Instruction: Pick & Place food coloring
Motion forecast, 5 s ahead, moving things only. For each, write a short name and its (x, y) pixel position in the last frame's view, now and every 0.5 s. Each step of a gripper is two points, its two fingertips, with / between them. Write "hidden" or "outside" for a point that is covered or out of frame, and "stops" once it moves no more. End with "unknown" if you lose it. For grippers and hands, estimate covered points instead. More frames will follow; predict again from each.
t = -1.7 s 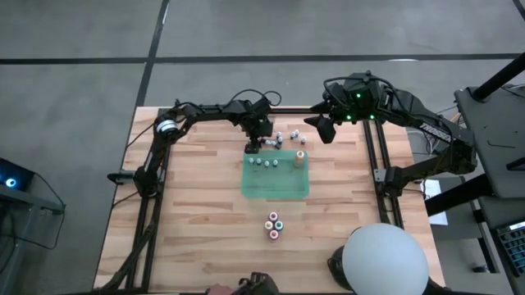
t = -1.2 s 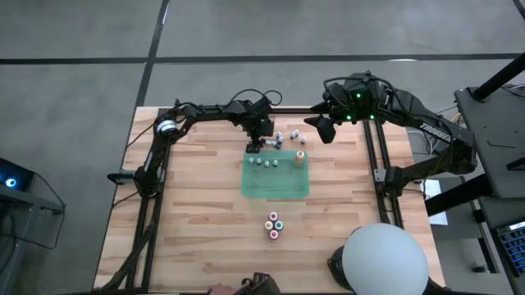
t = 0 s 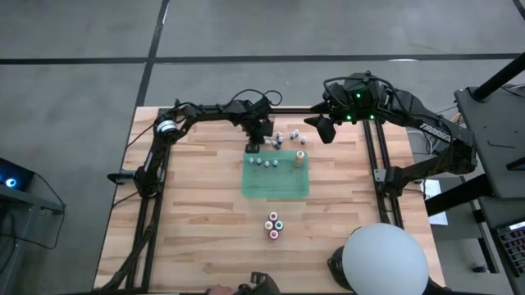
small food coloring bottle: (267, 142) (271, 125) (270, 115) (272, 110) (277, 109) (287, 111) (292, 113) stops
robot's left gripper: (262, 139)/(261, 141) (269, 124)/(268, 127) (269, 114)/(269, 116) (265, 108)/(265, 110) (273, 109)/(273, 111) (284, 114)/(283, 117) (289, 114)/(288, 117) stops
robot's right gripper: (304, 120)/(309, 110) (304, 120)/(309, 110) (304, 120)/(309, 110) (304, 120)/(309, 110) (302, 116)/(306, 105) (303, 113)/(306, 101) (294, 118)/(297, 107) (292, 116)/(295, 105) (290, 117)/(293, 106) (291, 114)/(293, 108) (292, 113)/(293, 111)

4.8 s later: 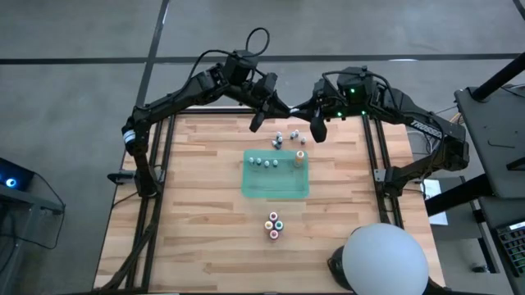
small food coloring bottle: (293, 111) (293, 113) (293, 120) (286, 135) (284, 149) (286, 147) (288, 146) (288, 142) (288, 137) (286, 135) (286, 142)
robot's left gripper: (289, 112)/(289, 115) (290, 108)/(288, 118) (285, 108)/(283, 119) (281, 107)/(279, 118) (276, 104)/(274, 114) (255, 109)/(254, 118) (238, 123)/(237, 126) stops
robot's right gripper: (292, 113)/(293, 111) (293, 115)/(293, 113) (294, 120)/(294, 118) (288, 136)/(288, 134) (283, 149)/(284, 147) (285, 147)/(286, 145) (287, 146)/(287, 144) (287, 145)/(288, 142) (287, 134)/(288, 132) (283, 133)/(284, 131) (285, 145)/(286, 142)

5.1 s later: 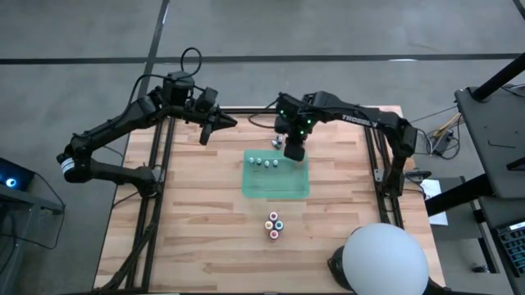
small food coloring bottle: (286, 143) (285, 152) (285, 158) (285, 161) stops
robot's right gripper: (287, 147)/(287, 145) (284, 157)/(284, 155) (282, 159)/(282, 157) (282, 161)/(282, 159) stops

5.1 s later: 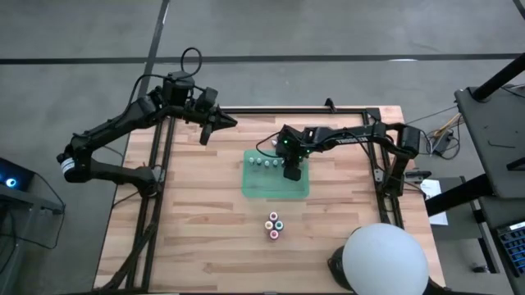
robot's left gripper: (237, 123)/(237, 123) (237, 123)/(237, 123) (237, 123)/(237, 123) (237, 123)/(237, 123) (237, 123)/(237, 123) (234, 111)/(234, 111) (230, 106)/(230, 106) (229, 106)/(229, 106) (226, 105)/(226, 105) (230, 119)/(230, 119) (226, 138)/(226, 138)
robot's right gripper: (282, 165)/(283, 160) (278, 162)/(279, 155) (274, 154)/(275, 147) (283, 138)/(285, 131) (290, 136)/(292, 130) (294, 128)/(295, 125) (294, 128)/(295, 126) stops

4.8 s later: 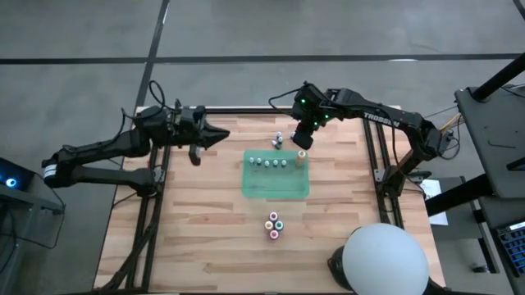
robot's left gripper: (230, 132)/(230, 132) (221, 140)/(221, 140) (226, 156)/(226, 156) (222, 155)/(222, 155) (214, 158)/(214, 158) (213, 163)/(213, 163) (214, 165)/(214, 165) stops

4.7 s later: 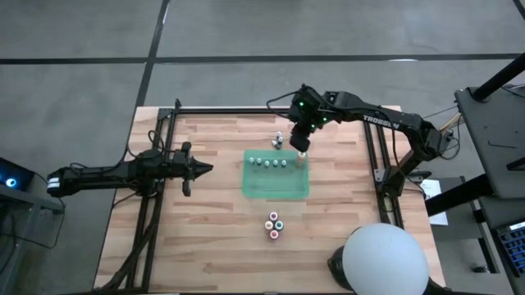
robot's left gripper: (214, 169)/(214, 169) (214, 168)/(214, 168) (213, 170)/(213, 170) (213, 175)/(213, 175) (211, 175)/(211, 175) stops

